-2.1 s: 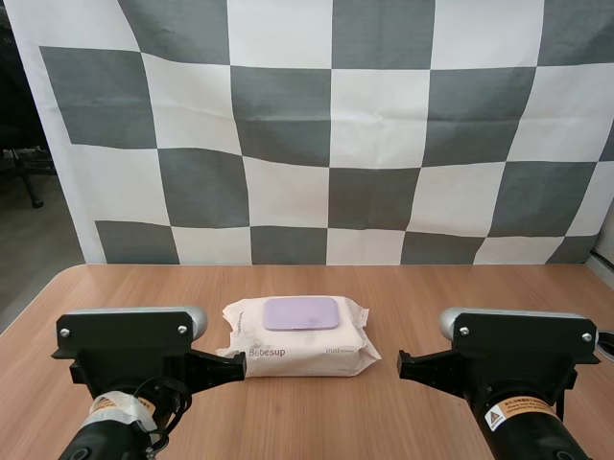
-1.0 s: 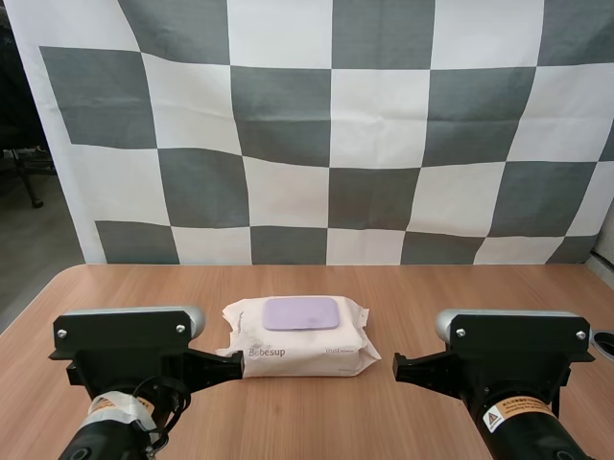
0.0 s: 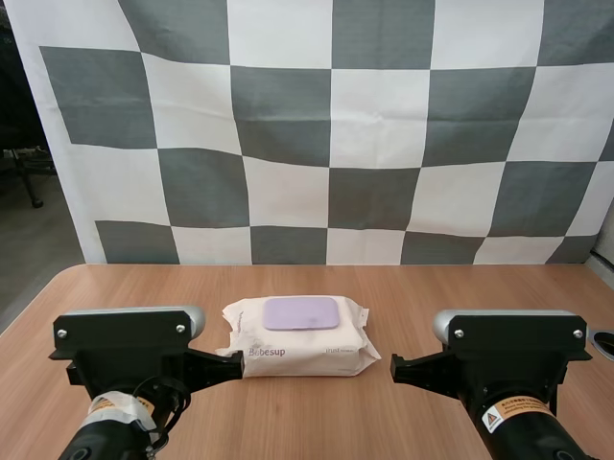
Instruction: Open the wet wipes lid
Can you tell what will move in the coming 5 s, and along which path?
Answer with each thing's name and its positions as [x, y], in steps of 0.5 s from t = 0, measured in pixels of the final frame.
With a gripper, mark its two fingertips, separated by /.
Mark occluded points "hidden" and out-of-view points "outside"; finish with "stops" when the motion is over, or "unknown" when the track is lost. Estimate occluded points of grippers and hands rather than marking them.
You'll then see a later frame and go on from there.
robot's left gripper: [185, 324]/[185, 324] [186, 324]/[186, 324] [161, 265]/[161, 265] [119, 161]/[119, 161] outside outside [80, 114]/[80, 114] [130, 286]/[130, 286] [127, 287]/[127, 287] [184, 315]/[184, 315] [214, 326]/[214, 326]
robot's right gripper: [451, 324]/[451, 324] [448, 324]/[448, 324] [460, 289]/[460, 289] [481, 217]/[481, 217] [481, 67]/[481, 67] [487, 29]/[487, 29] [482, 129]/[482, 129] [479, 166]/[479, 166] [468, 180]/[468, 180] [466, 186]/[466, 186] [463, 192]/[463, 192]

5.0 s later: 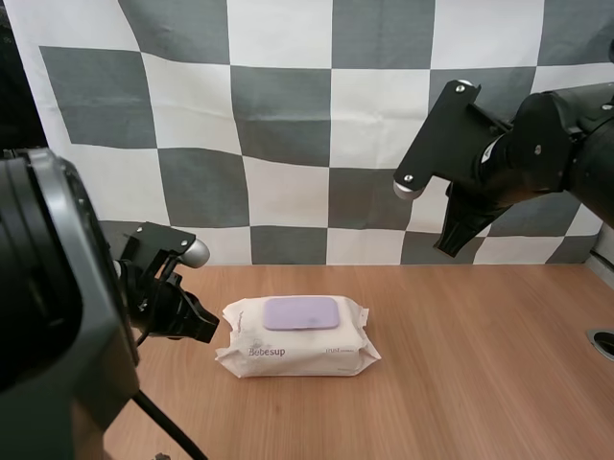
robot's left gripper: [214, 326]/[214, 326] [209, 323]/[223, 332] [220, 340]/[237, 353] [225, 339]/[240, 351] [232, 342]/[246, 353] [239, 340]/[253, 348] [251, 345]/[265, 355] [258, 358]/[260, 359] [269, 354]/[270, 355] [268, 360]/[269, 361] [268, 360]/[269, 361]
robot's right gripper: [463, 192]/[463, 192] [460, 192]/[460, 192] [457, 192]/[457, 192] [457, 192]/[457, 192] [457, 192]/[457, 192] [457, 192]/[457, 192] [457, 192]/[457, 192] [439, 233]/[439, 233] [369, 324]/[369, 324] [350, 314]/[351, 297] [320, 334]/[323, 309]

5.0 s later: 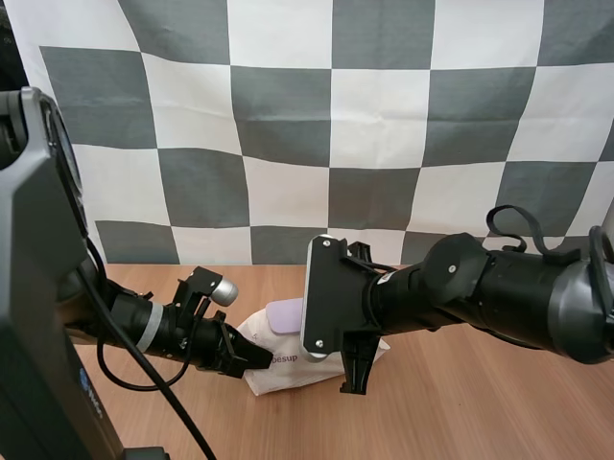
robot's right gripper: [320, 334]/[323, 309] [322, 343]/[324, 318] [315, 340]/[320, 317] [319, 342]/[324, 320] [301, 350]/[303, 326] [306, 348]/[306, 324] [321, 331]/[321, 308] [320, 335]/[320, 313] [318, 327]/[318, 318] [316, 309]/[317, 303] [322, 292]/[323, 286]

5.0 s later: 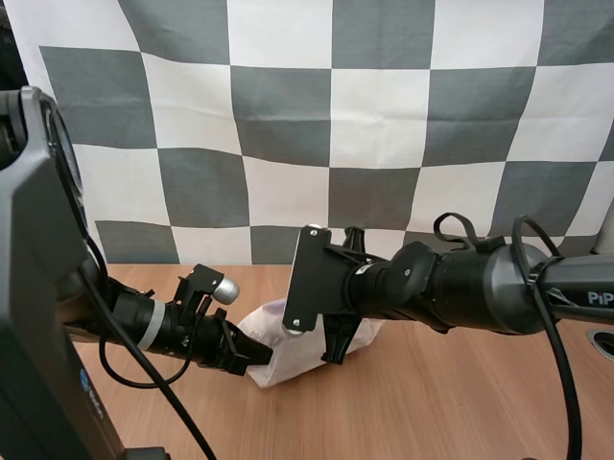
robot's left gripper: [266, 361]/[266, 361] [273, 376]/[273, 377] [271, 368]/[271, 368] [270, 363]/[270, 363] [275, 362]/[275, 362] [276, 362]/[276, 362] [275, 362]/[275, 362] [278, 361]/[278, 361] [277, 363]/[277, 364] stops
robot's right gripper: [322, 292]/[323, 286] [332, 263]/[332, 263] [342, 296]/[342, 295] [336, 322]/[336, 322] [339, 324]/[339, 324] [328, 296]/[328, 296] [337, 317]/[337, 317] [319, 315]/[319, 315] [315, 302]/[315, 302] [305, 271]/[305, 271] [293, 261]/[293, 261]

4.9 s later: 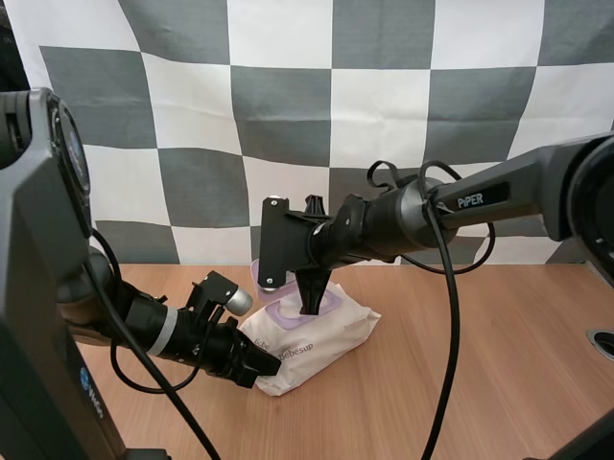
wet wipes pack with purple lid: [305, 335] [305, 335] [290, 327] [269, 316] [265, 325] stops
robot's left gripper: [277, 368]/[277, 368] [276, 368]/[276, 368] [264, 346]/[264, 346] [229, 265]/[236, 269] [210, 243]/[256, 266] [256, 266]/[256, 267] [264, 276]/[264, 276] [198, 308]/[198, 308] [177, 311]/[177, 311] [186, 312]/[186, 312] [166, 327]/[166, 327]
robot's right gripper: [294, 260]/[294, 260] [292, 259]/[292, 259] [318, 217]/[318, 217] [392, 151]/[392, 151] [428, 181]/[428, 181] [452, 248]/[452, 248] [460, 292]/[460, 292] [440, 300]/[460, 294] [458, 297]/[459, 297] [463, 291]/[463, 291] [442, 325]/[442, 325]

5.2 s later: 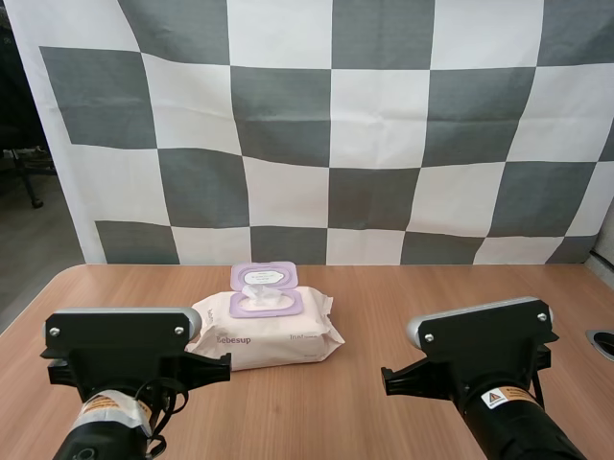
robot's left gripper: [168, 325]/[168, 325] [178, 328]/[178, 328] stops
robot's right gripper: [439, 329]/[439, 329] [439, 329]/[439, 329] [439, 330]/[439, 330] [442, 328]/[442, 328] [463, 340]/[463, 340] [462, 341]/[462, 341] [463, 341]/[463, 341] [447, 340]/[447, 340] [452, 323]/[452, 323] [452, 323]/[452, 323] [449, 330]/[449, 330]

